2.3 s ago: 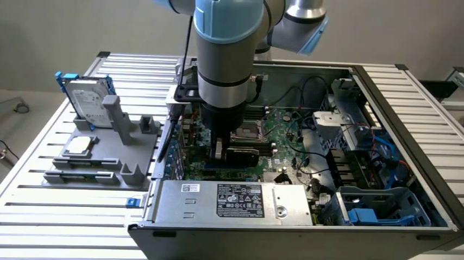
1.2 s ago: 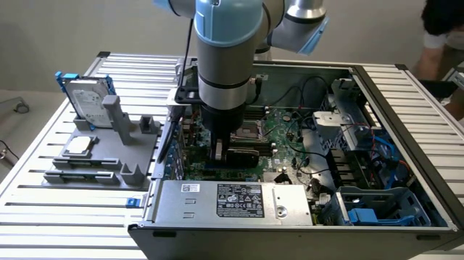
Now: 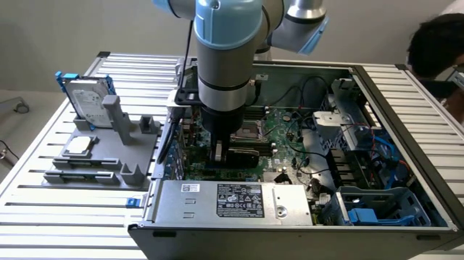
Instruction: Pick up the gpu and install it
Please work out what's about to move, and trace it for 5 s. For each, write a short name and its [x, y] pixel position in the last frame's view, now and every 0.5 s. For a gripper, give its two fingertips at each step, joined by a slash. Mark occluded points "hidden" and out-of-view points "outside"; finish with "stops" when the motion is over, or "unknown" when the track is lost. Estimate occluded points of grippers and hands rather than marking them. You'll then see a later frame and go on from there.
gripper: [220, 155]/[220, 163] [220, 152]/[219, 162] [221, 146]/[219, 164] [221, 142]/[219, 162] [221, 140]/[219, 159] [221, 142]/[219, 154] [220, 142]/[220, 144] [222, 136]/[222, 136] [227, 130]/[227, 130] stops

